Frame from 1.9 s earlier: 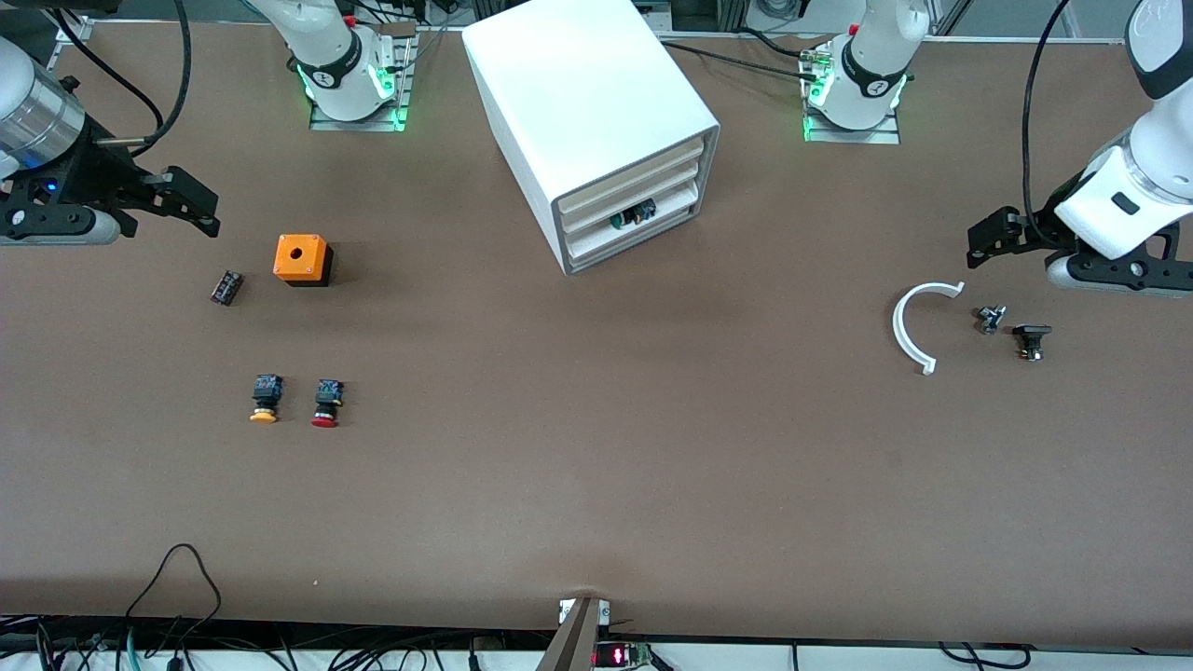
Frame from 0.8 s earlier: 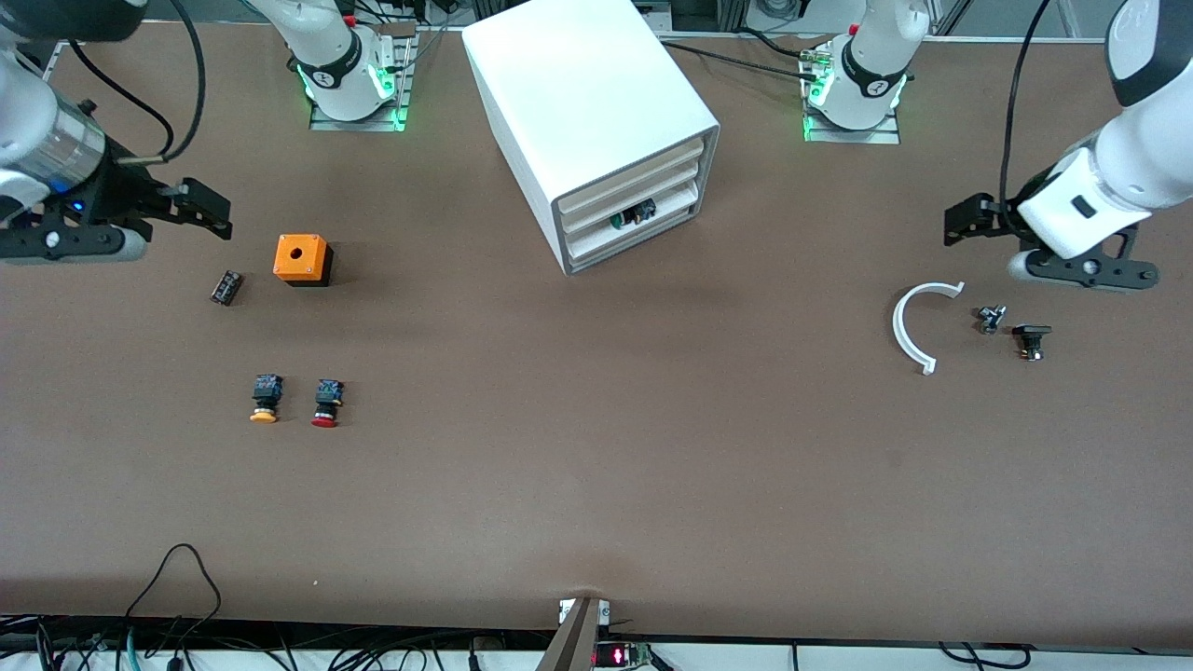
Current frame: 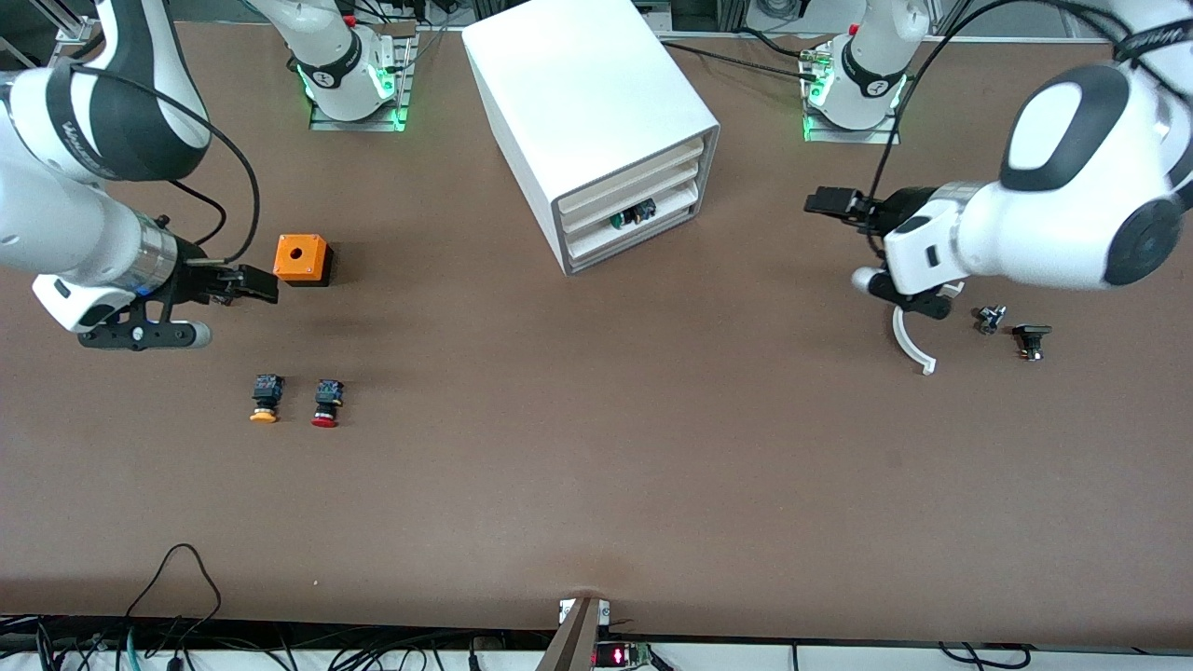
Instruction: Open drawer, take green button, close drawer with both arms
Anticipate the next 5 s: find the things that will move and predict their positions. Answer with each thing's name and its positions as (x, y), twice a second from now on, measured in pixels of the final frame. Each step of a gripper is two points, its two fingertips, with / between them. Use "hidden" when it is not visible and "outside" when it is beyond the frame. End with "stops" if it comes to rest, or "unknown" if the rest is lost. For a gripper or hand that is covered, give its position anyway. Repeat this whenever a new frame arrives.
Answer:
green push button: (632, 214) (632, 214) (632, 214) (632, 214) (632, 214) (632, 214) (632, 214) (632, 214) (632, 214) (635, 227) (649, 272)
white drawer: (608, 166) (608, 166) (608, 166) (608, 166) (608, 166) (608, 166) (608, 166) (608, 166) (608, 166) (613, 178) (630, 216)
robot's left gripper: (808, 204)/(857, 225) (737, 231)/(770, 257) (703, 223)/(722, 248) (675, 211)/(693, 235) (669, 200)/(685, 223) (670, 202)/(681, 222) (667, 199)/(677, 217) (667, 203)/(671, 212) (667, 205)/(670, 210) (671, 219)/(673, 224) (686, 268)/(688, 273)
robot's right gripper: (210, 298)/(272, 298) (251, 317)/(308, 322) (294, 319)/(348, 330) (344, 311)/(394, 330) (379, 308)/(427, 330) (416, 301)/(461, 326) (435, 305)/(478, 334) (458, 307)/(497, 342) (490, 306)/(528, 346) (537, 297)/(573, 340) (574, 283)/(607, 327)

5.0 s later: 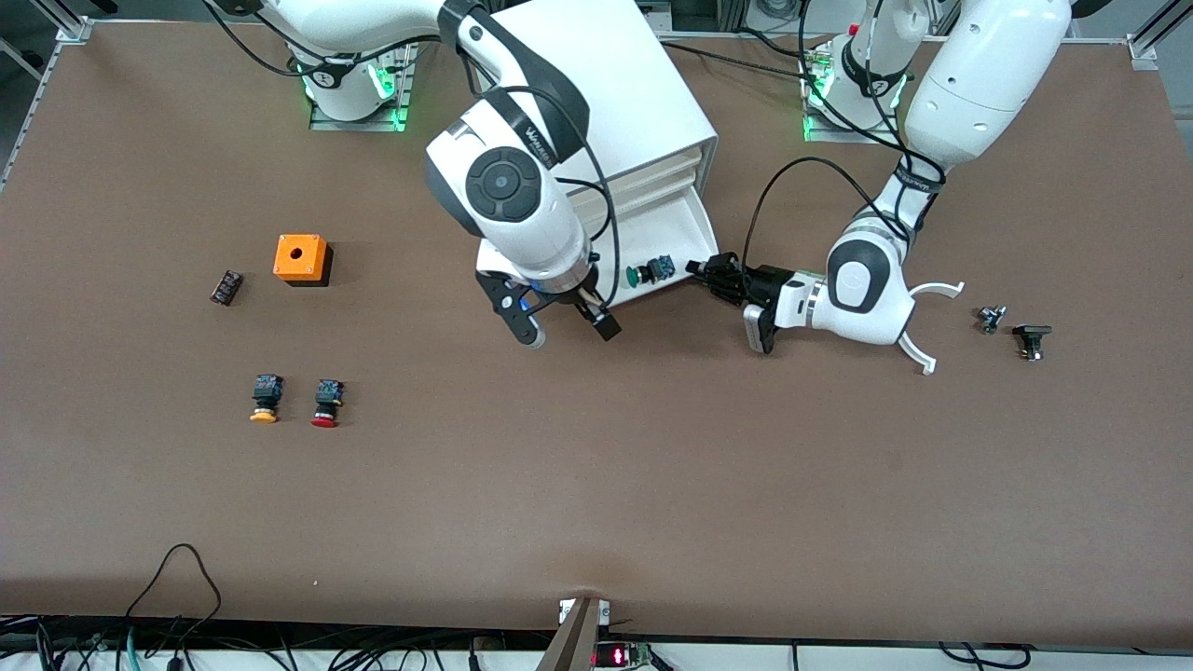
green push button: (649, 272) (657, 283) (664, 295) (671, 304) (673, 306) (661, 308) (594, 325) (526, 341) (461, 365) (397, 392) (373, 410)
white drawer: (630, 216) (635, 228) (641, 240) (645, 250) stops
robot's left gripper: (686, 268)/(688, 272) (706, 296)/(708, 301) (710, 295)/(717, 312) (734, 279)/(751, 302) (765, 266)/(803, 277) (795, 278)/(848, 278) (848, 300)/(909, 300) (828, 336)/(886, 332) (785, 343)/(833, 330) (720, 349)/(761, 328) (700, 346)/(742, 327)
robot's right gripper: (574, 283)/(607, 327) (617, 279)/(646, 323) (642, 288)/(666, 330) (660, 287)/(682, 328) (669, 299)/(680, 319) (668, 298)/(678, 317) (624, 315)/(641, 332) (535, 331)/(559, 340) (420, 360)/(445, 360) (370, 392)/(393, 389) (363, 410)/(384, 405)

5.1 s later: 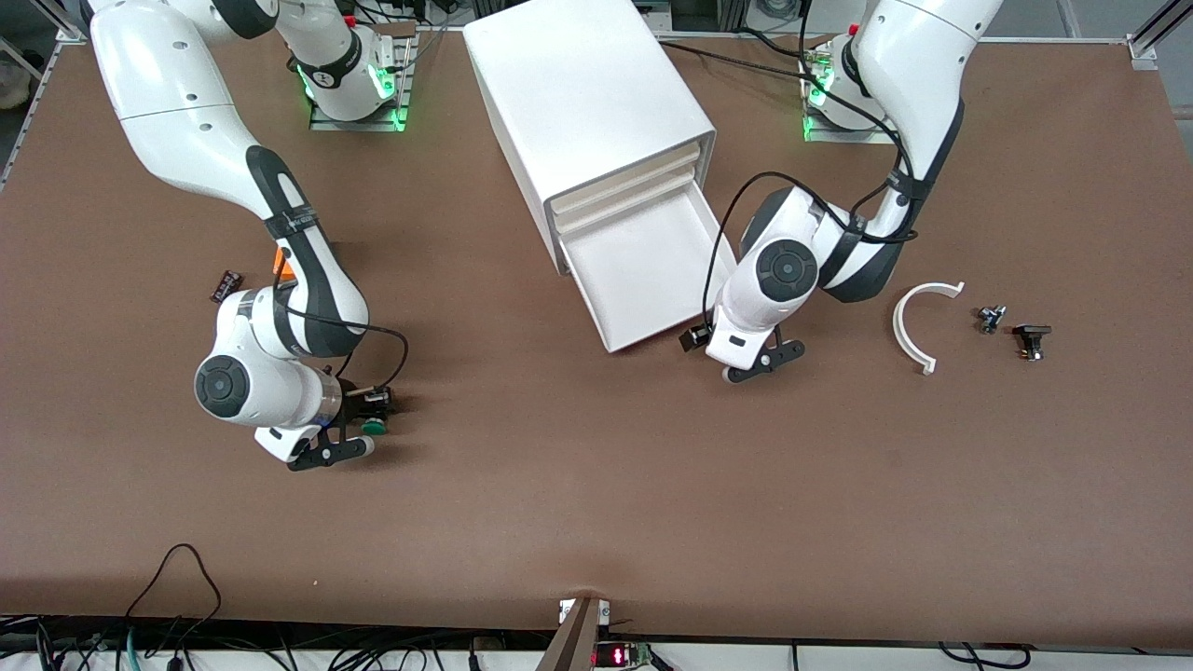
white drawer: (647, 254) (644, 246) (631, 217) (619, 192) (614, 178) (610, 172) stops
robot's left gripper: (694, 343)/(737, 325) (680, 321)/(726, 304) (665, 292)/(711, 279) (654, 265)/(700, 255) (643, 241)/(690, 230) (640, 237)/(686, 226) (635, 231)/(681, 221) (637, 239)/(684, 226) (707, 287)/(760, 271) (811, 311)/(873, 303) (903, 301)/(978, 312)
robot's right gripper: (367, 412)/(388, 407) (357, 418)/(395, 408) (313, 426)/(366, 414) (248, 402)/(309, 390) (201, 361)/(270, 355) (135, 284)/(211, 284) (102, 223)/(182, 225) (102, 199)/(180, 203) (113, 193)/(189, 198) stops

